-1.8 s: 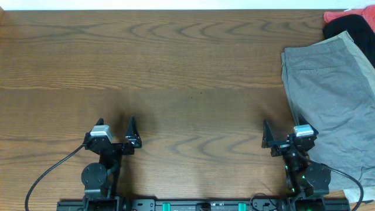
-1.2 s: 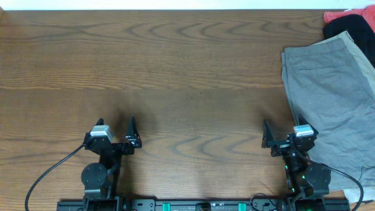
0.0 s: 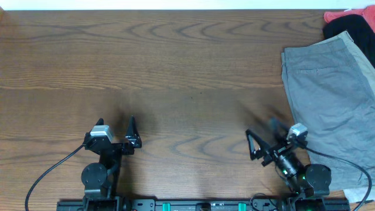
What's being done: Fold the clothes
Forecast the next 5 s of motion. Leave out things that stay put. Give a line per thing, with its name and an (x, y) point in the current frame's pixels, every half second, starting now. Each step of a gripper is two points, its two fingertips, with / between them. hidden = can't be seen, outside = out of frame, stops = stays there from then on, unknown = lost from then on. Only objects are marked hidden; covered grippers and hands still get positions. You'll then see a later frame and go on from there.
grey shorts: (335, 114) (335, 114) (335, 114) (335, 114) (335, 114) (335, 114) (335, 113) (322, 110) (251, 103) (213, 106) (198, 107)
right gripper: (247, 130)/(273, 118) (255, 119)/(285, 104) (264, 90)/(298, 77) (277, 48)/(303, 47) (271, 54)/(294, 53) (278, 61)/(287, 60) (286, 56)/(291, 55) (274, 47)/(278, 47) (178, 49)/(181, 46) (184, 62)/(198, 54) (230, 71)/(251, 64)

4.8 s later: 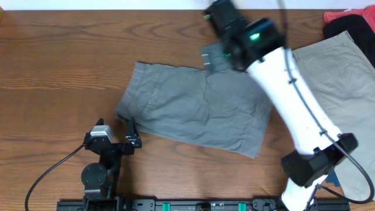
grey shorts: (198, 107) (198, 107) (197, 107) (195, 104) (198, 98) (203, 94) stops
left gripper: (101, 118)/(132, 116) (101, 118)/(132, 116) (101, 118)/(132, 116) (101, 118)/(132, 116) (101, 118)/(132, 116) (101, 118)/(132, 116) (101, 118)/(132, 116) (101, 118)/(132, 116) (120, 120)/(147, 123) (128, 115)/(154, 119) (128, 90)/(149, 96)
right gripper: (206, 63)/(227, 52) (266, 83)/(286, 83) (260, 97)/(271, 98) (255, 101)/(261, 102) (254, 86)/(266, 87) (254, 72)/(274, 72) (276, 42)/(298, 43) (308, 49)/(328, 55) stops

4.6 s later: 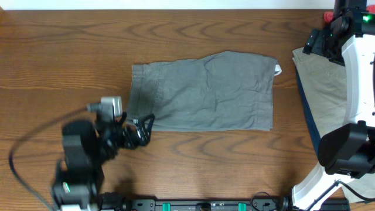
grey shorts: (203, 94) (203, 94) (203, 94) (203, 94) (205, 94) (202, 94) (170, 92) (167, 87) (168, 82) (170, 82) (172, 82)
left gripper: (125, 113)/(153, 115) (128, 82)/(148, 90) (131, 69)/(143, 82) (133, 75)/(144, 90) (136, 79)/(146, 94) (132, 92)/(137, 101) (103, 86)/(106, 92) (126, 72)/(128, 78) (152, 60)/(154, 66) (162, 55)/(164, 66) (165, 52)/(168, 68)

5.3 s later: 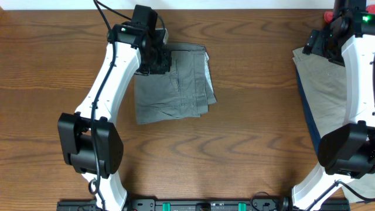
grey shorts: (172, 82) (172, 82) (172, 82) (172, 82) (172, 82) (172, 82) (173, 81) (138, 74) (57, 86) (65, 56) (66, 42)
left gripper: (166, 53)/(169, 68) (172, 74)/(172, 87) (179, 97)/(177, 114) (165, 91)/(166, 108) (151, 85)/(156, 102) (140, 83)/(147, 97) (141, 94)/(142, 101) (105, 89)/(107, 96) (54, 116)/(56, 121) (75, 77)/(77, 82) (86, 62)/(87, 66)

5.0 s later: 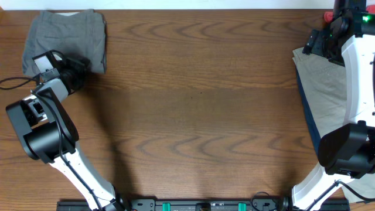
left gripper: (86, 62)/(87, 66) (83, 64)/(85, 68) (87, 62)/(89, 66) (84, 61)/(86, 65) (81, 60)/(84, 64) (76, 56)/(84, 63) (71, 53)/(84, 62) (66, 49)/(84, 61) (70, 94)/(94, 109) (76, 131)/(109, 137) (79, 134)/(112, 142)

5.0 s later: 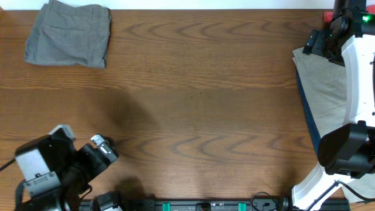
left gripper: (79, 134)/(112, 142) (100, 127)/(131, 129) (106, 124)/(135, 121) (101, 123)/(130, 118) (97, 122)/(126, 115) stops
right gripper: (306, 50)/(326, 56) (306, 50)/(326, 56) (306, 50)/(326, 56) (306, 50)/(326, 56) (306, 50)/(326, 56) (306, 50)/(326, 56) (306, 50)/(326, 56) (308, 47)/(329, 53) (336, 89)/(353, 102) (352, 118)/(372, 136) (332, 104)/(374, 116)

